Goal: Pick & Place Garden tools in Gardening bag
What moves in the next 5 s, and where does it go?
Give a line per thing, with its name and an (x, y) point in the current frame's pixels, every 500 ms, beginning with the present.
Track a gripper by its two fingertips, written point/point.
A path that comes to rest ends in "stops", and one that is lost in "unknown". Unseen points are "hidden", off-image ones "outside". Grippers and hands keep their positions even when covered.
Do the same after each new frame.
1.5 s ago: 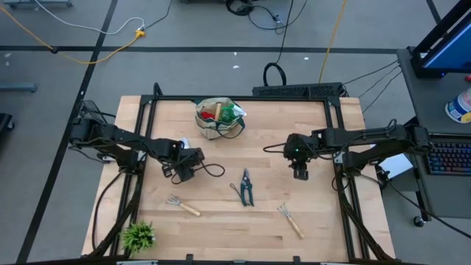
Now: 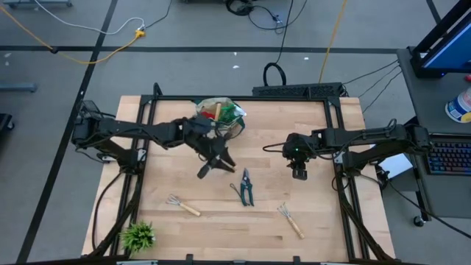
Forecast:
wooden-handled trowel: (219, 159) (214, 132) (209, 105) (200, 95) (203, 93) (211, 100) (215, 103) (219, 105) stops
robot's left gripper: (237, 168)/(235, 171) (248, 131)/(247, 134) (222, 87)/(224, 89) (199, 82)/(202, 83) (203, 77)/(206, 77) (213, 87)/(216, 88) (215, 95)/(217, 96) (215, 95)/(221, 98) (214, 95)/(223, 99) (215, 75)/(224, 79) (234, 72)/(238, 74)

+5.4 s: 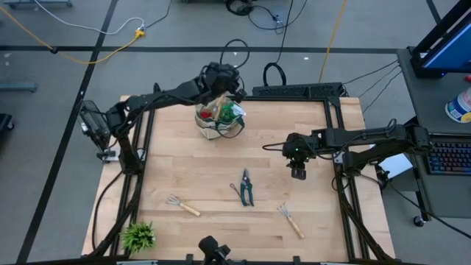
robot's left gripper: (234, 75)/(238, 78) (232, 84)/(235, 87) (233, 82)/(236, 85) (232, 84)/(234, 85) (235, 87)/(235, 87) (228, 93)/(228, 93) (233, 79)/(233, 79) (229, 87)/(229, 87) (232, 86)/(232, 86) (227, 92)/(227, 92) (229, 94)/(229, 94)

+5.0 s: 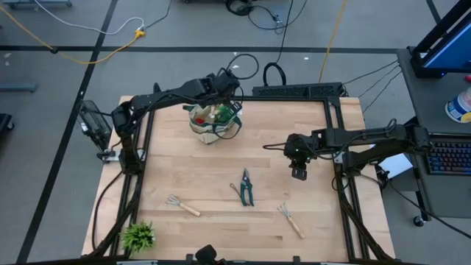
robot's left gripper: (230, 93)/(230, 93) (226, 88)/(226, 88) (218, 143)/(218, 143) (202, 172)/(203, 172) (194, 186)/(195, 188) (194, 189)/(194, 190) (191, 191)/(192, 199) (192, 202)/(189, 214) (196, 204)/(192, 216) (199, 208)/(196, 218) (199, 212)/(198, 215)

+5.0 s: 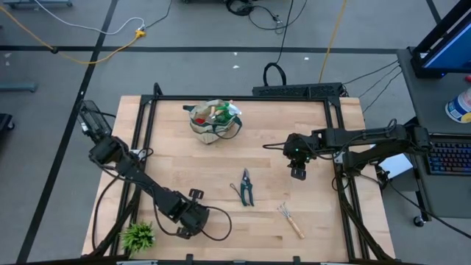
wooden-handled hand rake: hidden hidden (203, 143) (206, 110) (207, 100) (208, 103) (211, 109) stops
robot's left gripper: (199, 212)/(198, 215) (207, 184)/(207, 188) (219, 144)/(219, 147) (207, 91)/(210, 93) (214, 81)/(217, 83) (212, 88)/(215, 90) (217, 97)/(219, 99) (217, 100)/(221, 103) (210, 91)/(220, 99) (206, 116)/(214, 126) (204, 143)/(210, 154)
robot's right gripper: (288, 166)/(289, 160) (288, 166)/(289, 160) (288, 166)/(289, 159) (288, 166)/(289, 159) (287, 166)/(288, 159) (288, 166)/(289, 159) (287, 166)/(289, 159) (287, 166)/(289, 159) (287, 166)/(289, 159) (287, 166)/(289, 160) (292, 182)/(292, 176)

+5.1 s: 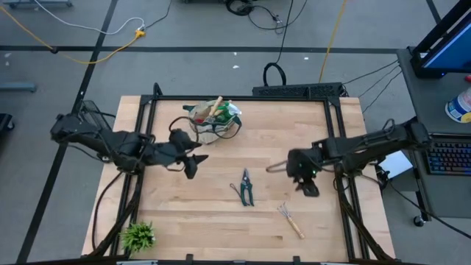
wooden-handled hand cultivator: (291, 221) (291, 221) (291, 221) (291, 221) (291, 221) (291, 221) (291, 220) (285, 210) (261, 187) (249, 164) (241, 149)
robot's left gripper: (203, 144)/(209, 155) (200, 154)/(207, 164) (200, 161)/(206, 171) (199, 165)/(205, 174) (200, 165)/(205, 175) (200, 164)/(206, 174) (202, 164)/(207, 174) (202, 164)/(207, 174) (203, 163)/(208, 175) (210, 154)/(215, 166) (221, 136)/(225, 145)
robot's right gripper: (296, 190)/(294, 183) (313, 216)/(307, 209) (304, 218)/(297, 214) (299, 221)/(292, 220) (298, 226)/(291, 225) (296, 225)/(289, 225) (292, 223)/(286, 222) (282, 215)/(280, 213) (257, 191)/(257, 189) (240, 160)/(240, 158) (239, 141)/(239, 139)

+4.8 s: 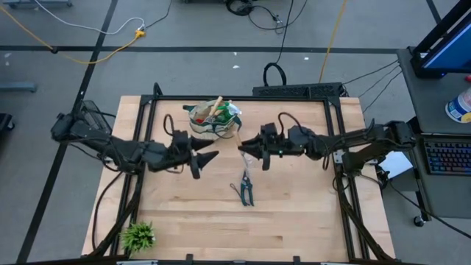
wooden-handled hand cultivator: (241, 149) (241, 148) (241, 147) (241, 146) (241, 146) (238, 145) (224, 140) (211, 130) (205, 114) (207, 110) (208, 110)
robot's left gripper: (214, 141)/(219, 151) (230, 130)/(234, 136) (243, 126)/(246, 133) (250, 129)/(253, 135) (251, 132)/(253, 136) (252, 135)/(252, 136) (244, 133)/(244, 135) (218, 118)/(219, 119) (213, 105)/(215, 106) (217, 96)/(218, 97) (217, 96)/(218, 97)

